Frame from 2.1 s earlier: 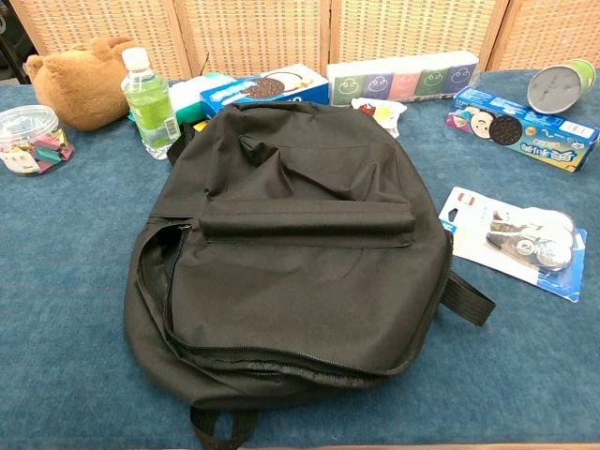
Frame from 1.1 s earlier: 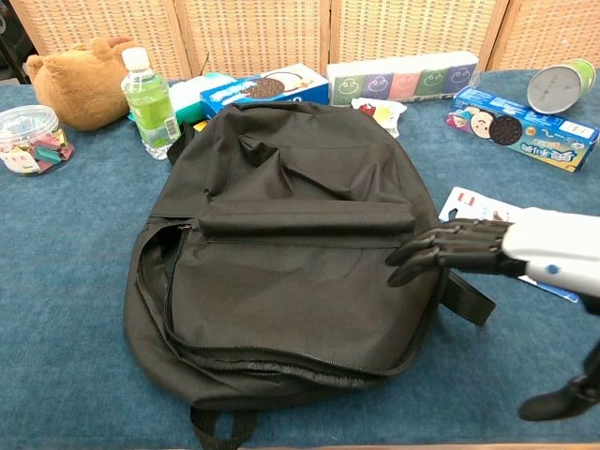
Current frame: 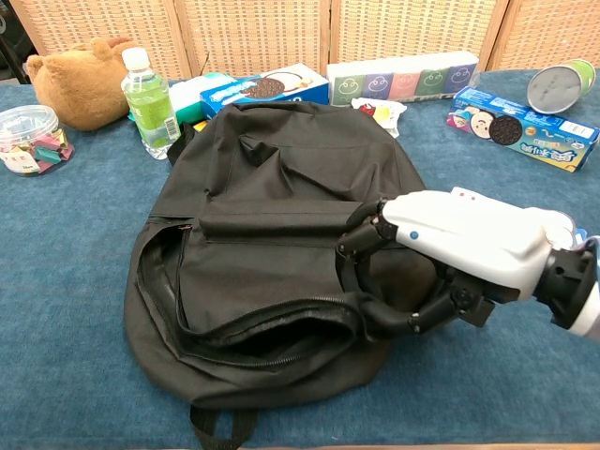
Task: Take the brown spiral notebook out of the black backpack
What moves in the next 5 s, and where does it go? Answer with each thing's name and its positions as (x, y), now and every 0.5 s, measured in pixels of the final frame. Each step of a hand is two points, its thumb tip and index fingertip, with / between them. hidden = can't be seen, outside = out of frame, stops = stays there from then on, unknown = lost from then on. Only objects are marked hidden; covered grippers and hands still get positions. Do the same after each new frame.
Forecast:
black backpack: (284, 255) (284, 254) (285, 248) (285, 241) (285, 236) (285, 231) (286, 227) (286, 224) (288, 219) (293, 212) (297, 206)
brown spiral notebook: hidden hidden (309, 229) (308, 227) (308, 225) (308, 223) (308, 222) (308, 220) (311, 218) (315, 210) (315, 195)
left robot hand: outside outside outside outside (144, 313)/(206, 157) (202, 341)/(266, 209) (253, 313)/(307, 201) (283, 296)/(331, 199) (306, 290)/(350, 201) (317, 266)/(360, 188) (315, 230)/(360, 173)
right robot hand: (361, 306)/(351, 294) (343, 255)/(337, 242) (348, 162)/(343, 150) (352, 109)/(350, 98) (348, 91)/(348, 80) (347, 75)/(347, 65) (351, 64)/(351, 53) (354, 57)/(354, 46) (359, 49)/(359, 38) (372, 41)/(372, 28) (382, 33)/(382, 21)

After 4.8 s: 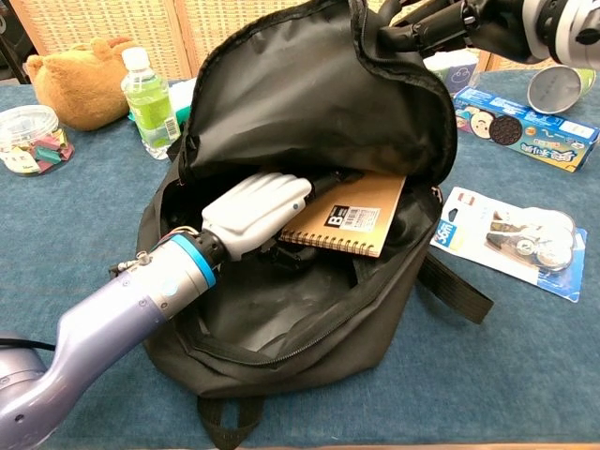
black backpack: (296, 207) (297, 206) (299, 208) (293, 211) (292, 212) (289, 212) (287, 217) (289, 226) (292, 231) (292, 234) (292, 237)
brown spiral notebook: (317, 203) (313, 188) (308, 188) (296, 168) (285, 134) (267, 81) (237, 41) (204, 8) (132, 1) (23, 30) (0, 127)
left robot hand: (317, 246)/(362, 174) (313, 212)/(355, 172) (310, 196)/(343, 181) (268, 160)/(299, 129) (257, 123)/(273, 78) (207, 35)/(225, 22) outside outside outside outside outside
right robot hand: (381, 35)/(381, 22) (387, 35)/(387, 22) (400, 48)/(401, 37) (400, 60)/(402, 49) (407, 63)/(409, 52) (413, 83)/(415, 72) (415, 112)/(418, 99) (421, 136)/(423, 123) (424, 144)/(427, 131) (423, 148)/(426, 135) (420, 156)/(422, 143)

